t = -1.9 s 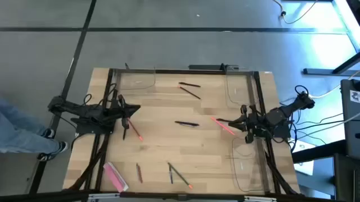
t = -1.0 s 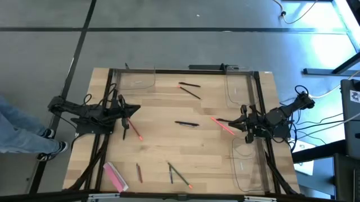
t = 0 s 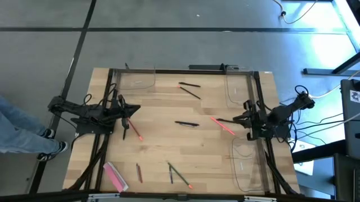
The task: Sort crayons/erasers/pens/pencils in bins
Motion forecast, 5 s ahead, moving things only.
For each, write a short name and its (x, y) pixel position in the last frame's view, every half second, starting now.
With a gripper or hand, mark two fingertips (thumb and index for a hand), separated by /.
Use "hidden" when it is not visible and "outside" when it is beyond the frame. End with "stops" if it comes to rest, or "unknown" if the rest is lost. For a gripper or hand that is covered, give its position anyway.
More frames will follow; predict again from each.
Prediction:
robot's left gripper: (141, 107)/(141, 107) (138, 104)/(138, 104) (143, 100)/(143, 100) (138, 119)/(138, 119) (136, 123)/(136, 123) (136, 125)/(136, 125) (134, 127)/(135, 127) (132, 136)/(136, 135) (137, 136)/(140, 136) stops
robot's right gripper: (233, 119)/(233, 118) (234, 118)/(234, 117) (235, 107)/(235, 106) (234, 109)/(234, 108) (231, 110)/(232, 109) (231, 115)/(231, 114) stops

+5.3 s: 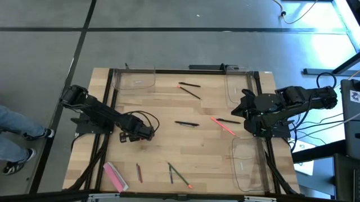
red pencil: (135, 129) hidden (142, 124) (144, 112) (142, 94) (139, 76) hidden hidden hidden (141, 80) (142, 81)
robot's left gripper: (138, 138)/(140, 138) (139, 139)/(139, 138) (141, 138)/(142, 138) (144, 129)/(144, 129) (135, 108)/(135, 108) (128, 86)/(129, 86) (125, 84)/(126, 85) (126, 86)/(127, 87) (127, 86)/(128, 86) (128, 84)/(129, 86) (128, 81)/(129, 83)
robot's right gripper: (231, 114)/(231, 113) (231, 114)/(231, 113) (230, 114)/(230, 113) (230, 108)/(230, 107) (228, 106)/(229, 105) (229, 102)/(229, 101) (228, 99)/(229, 98) (229, 93)/(230, 92) stops

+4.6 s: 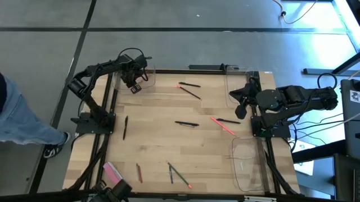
robot's left gripper: (128, 84)/(129, 86) (128, 80)/(130, 81) (140, 91)/(142, 93) (144, 97)/(145, 99) (144, 100)/(145, 102) stops
robot's right gripper: (229, 93)/(230, 92) (229, 92)/(230, 91) (219, 100)/(219, 100) (211, 113)/(211, 112) (200, 119)/(201, 115) (196, 126)/(196, 122) (201, 127)/(201, 123) (199, 128)/(199, 123) stops

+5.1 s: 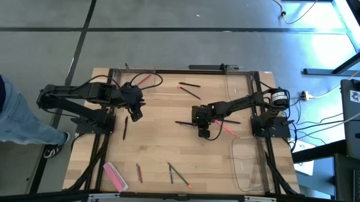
gray-blue crayon: (187, 126) (193, 143) (204, 155) (211, 163) (218, 171) (222, 176) (226, 180) (226, 180) (224, 177) (222, 176) (222, 175)

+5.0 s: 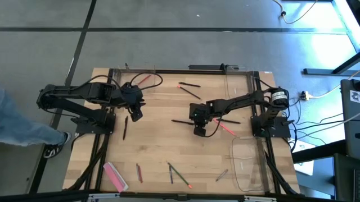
human hand: outside (25, 113)/(22, 118) (21, 122)/(17, 128) outside outside outside outside outside outside outside outside
robot's right gripper: (195, 124)/(195, 124) (195, 125)/(196, 123) (195, 126)/(195, 124) (194, 127)/(194, 125) (193, 126)/(193, 126) (193, 127)/(193, 127) (193, 126)/(193, 126) (190, 126)/(190, 125) (189, 128)/(188, 123) (189, 129)/(188, 124) (188, 127)/(188, 126)

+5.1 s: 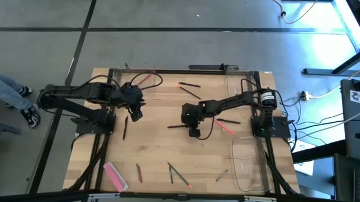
black pen: (179, 126) (180, 126) (180, 126) (180, 124) (180, 123) (180, 123) (180, 122) (181, 119) (181, 118) stops
robot's right gripper: (188, 127)/(188, 127) (188, 126)/(188, 126) (189, 125)/(189, 124) (190, 125)/(190, 123) (190, 122)/(190, 118) (192, 123)/(192, 120) stops

